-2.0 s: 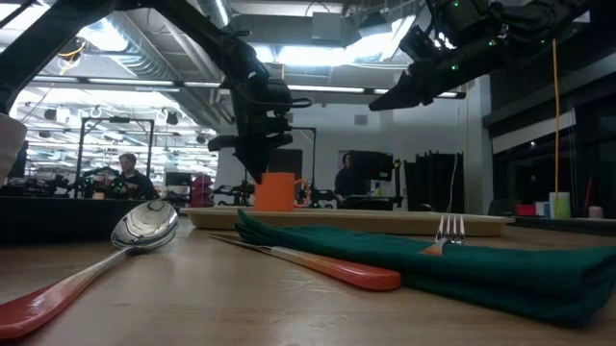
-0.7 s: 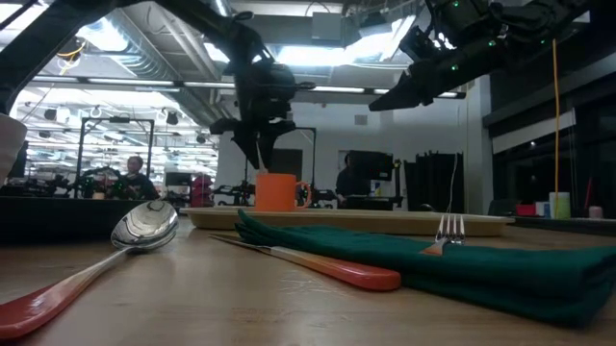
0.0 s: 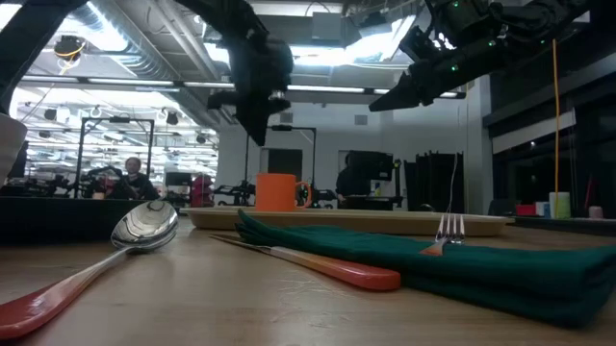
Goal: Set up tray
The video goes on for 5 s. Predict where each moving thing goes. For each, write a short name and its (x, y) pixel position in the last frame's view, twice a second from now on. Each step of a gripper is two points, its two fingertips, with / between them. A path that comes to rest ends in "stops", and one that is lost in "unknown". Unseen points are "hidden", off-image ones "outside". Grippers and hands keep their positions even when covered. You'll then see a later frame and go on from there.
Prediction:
robot's left gripper: (261, 145)/(261, 145) (280, 135)/(280, 135) (277, 146)/(277, 146) (264, 131)/(264, 131) (209, 101)/(209, 101) (161, 83)/(161, 83) (145, 95)/(145, 95) (142, 96)/(142, 92) (123, 129)/(127, 127) (94, 186)/(93, 193) (98, 193)/(97, 201)
robot's right gripper: (369, 109)/(369, 109) (370, 111)/(370, 111) (373, 116)/(373, 116) (386, 145)/(387, 145) (384, 139)/(384, 139) (387, 136)/(386, 137) (378, 119)/(378, 119) stops

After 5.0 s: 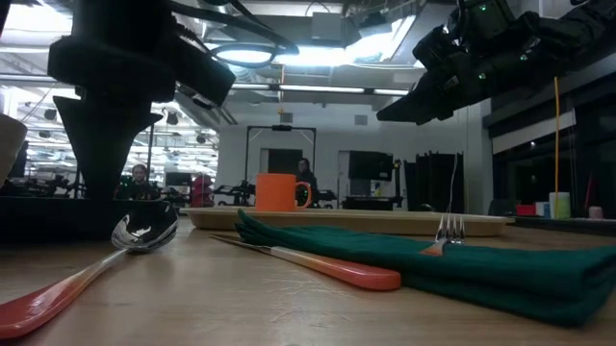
dark plate: (77, 220) (77, 220) (89, 216) (94, 159) (123, 107) (177, 125) (231, 143) (268, 153) (277, 170) (276, 194) (276, 200)
robot's left gripper: (98, 193)/(97, 201) (94, 218)/(89, 229) (95, 219)/(95, 219) (75, 139)/(74, 139) (116, 90)/(116, 90) (177, 105)/(177, 105) (204, 138)/(204, 138) (238, 143)/(238, 143) (243, 168)/(243, 168) (247, 191)/(246, 191) (246, 204)/(246, 204)

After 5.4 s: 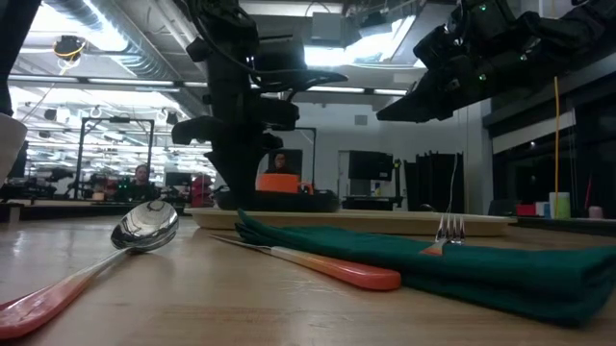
robot's left gripper: (246, 204)/(244, 204) (248, 203)/(243, 205) (245, 201)/(239, 202) (245, 160)/(241, 161) (216, 105)/(215, 105) (153, 71)/(153, 71) (73, 6)/(73, 5) outside outside outside outside
robot's right gripper: (377, 117)/(377, 117) (377, 117)/(377, 117) (377, 117)/(377, 117) (377, 117)/(377, 117) (377, 116)/(376, 116) (377, 114)/(377, 115) (380, 108)/(380, 108) (383, 113)/(382, 114) (386, 120)/(386, 121) (390, 128)/(390, 129) (391, 128)/(390, 129)

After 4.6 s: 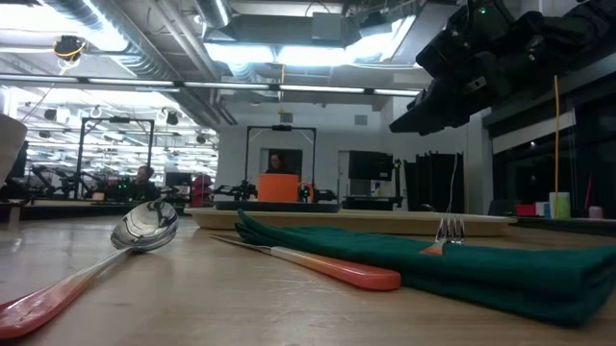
white bowl: (6, 154) (6, 154) (6, 154) (9, 158) (18, 167) (54, 143) (109, 97) (174, 67) (263, 109) (281, 161) (283, 177)
robot's left gripper: outside outside outside outside outside outside (3, 33)/(2, 32) (147, 42)/(147, 42) (251, 91)/(251, 91) (264, 155)/(264, 155) (265, 170)/(265, 170)

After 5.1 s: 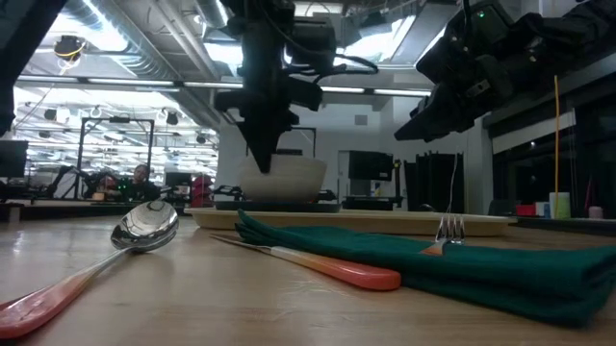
robot's left gripper: (265, 172)/(264, 172) (264, 173)/(264, 173) (263, 172)/(263, 172) (265, 172)/(265, 172) (270, 172)/(270, 172) (271, 173)/(271, 173) (268, 186)/(268, 186) (266, 187)/(265, 187) (268, 184)/(266, 184) (272, 155)/(268, 155) (258, 115)/(256, 114)

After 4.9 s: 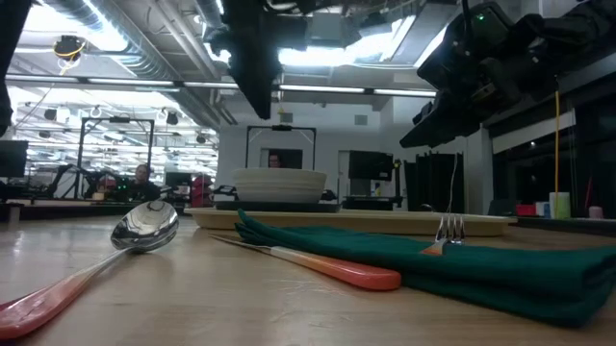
robot's left gripper: (265, 119)/(262, 118) (240, 118)/(240, 118) (218, 133)/(218, 133) (214, 106)/(214, 106) (217, 100)/(217, 100) stops
robot's right gripper: (401, 144)/(401, 144) (401, 143)/(401, 144) (380, 109)/(379, 110) (380, 129)/(380, 129) (419, 182)/(419, 183) (487, 170)/(486, 170) (525, 158)/(524, 158) (499, 155)/(487, 155) (501, 145)/(461, 144) (603, 137)/(531, 134) outside/(580, 247)

